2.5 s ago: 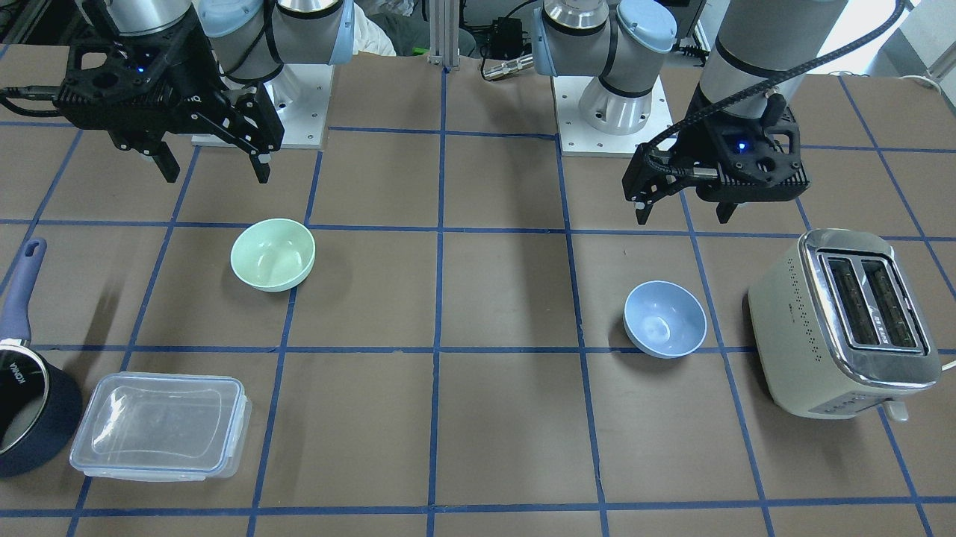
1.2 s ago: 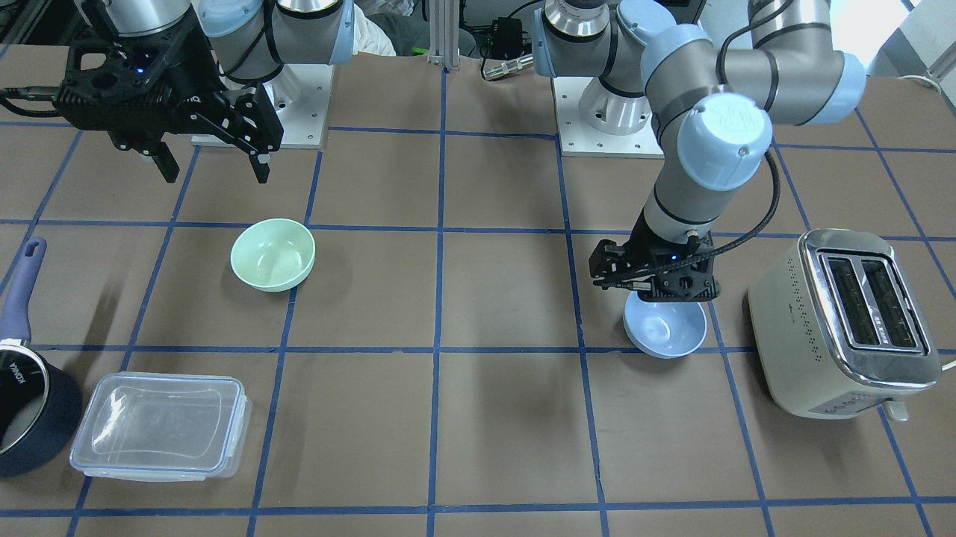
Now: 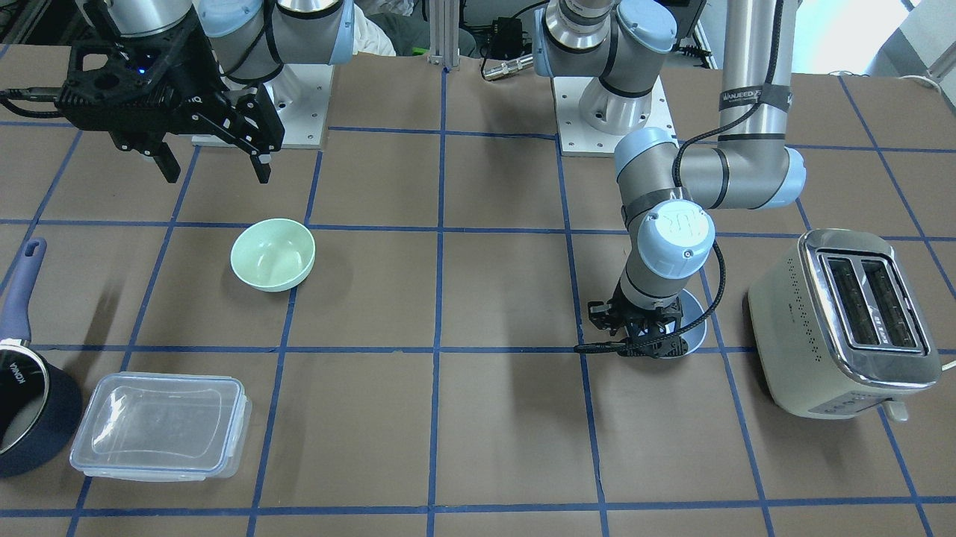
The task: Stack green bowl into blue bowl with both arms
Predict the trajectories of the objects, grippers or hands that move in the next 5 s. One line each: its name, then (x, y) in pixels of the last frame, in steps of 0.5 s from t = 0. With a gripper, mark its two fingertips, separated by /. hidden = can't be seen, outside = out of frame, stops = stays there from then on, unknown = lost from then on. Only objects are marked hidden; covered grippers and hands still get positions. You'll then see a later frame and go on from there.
blue bowl: (665, 318) (658, 335) (548, 322) (457, 311) (447, 317) stops
robot's left gripper: (635, 330)/(609, 331) (621, 336)/(618, 336) (495, 321)/(492, 321) (413, 309)/(410, 309) (425, 318)/(401, 316) (545, 337)/(485, 330) (676, 265)/(608, 257) (705, 217)/(632, 217) (709, 204)/(635, 203) stops
robot's right gripper: (262, 178)/(180, 177) (263, 178)/(180, 177) (262, 178)/(180, 177) (262, 179)/(179, 178) (262, 179)/(179, 178) (258, 182)/(177, 182) (231, 217)/(161, 222) (238, 248)/(178, 251) (256, 250)/(206, 251) (262, 252)/(227, 252) (236, 252)/(231, 252)

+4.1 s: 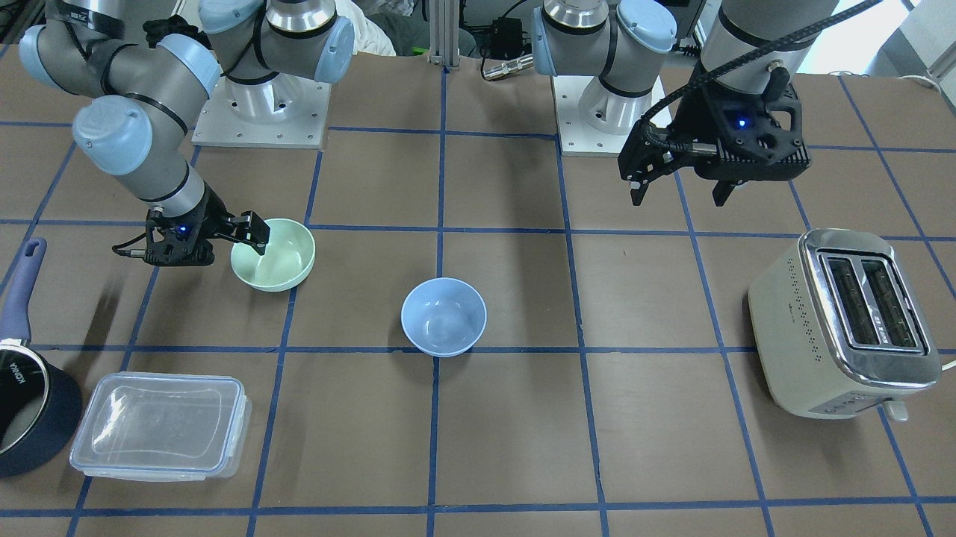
green bowl: (272, 254) (268, 250) (265, 258) (265, 278) (335, 298) (397, 303) (431, 300) (436, 305) (441, 310) stops
robot's right gripper: (261, 250)/(213, 251) (256, 253)/(232, 253) (233, 254)/(228, 253) (226, 276)/(223, 276) (292, 302)/(289, 302) (375, 297)/(372, 297) (392, 300)/(389, 300) (401, 309)/(398, 309) (411, 313)/(388, 311) (394, 314)/(343, 310) (357, 266)/(289, 260)

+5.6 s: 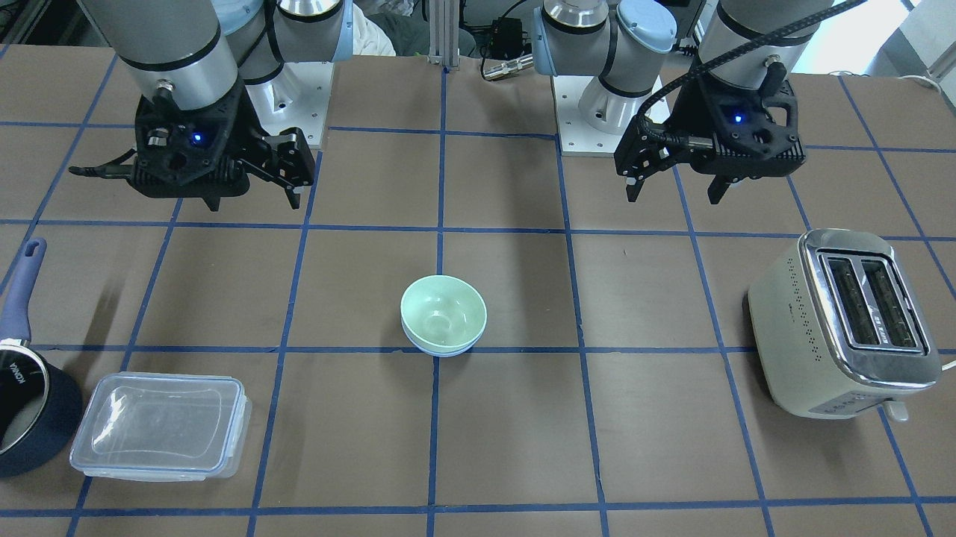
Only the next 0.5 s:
robot's right gripper: (294, 202)/(220, 204) (261, 191)/(185, 195)

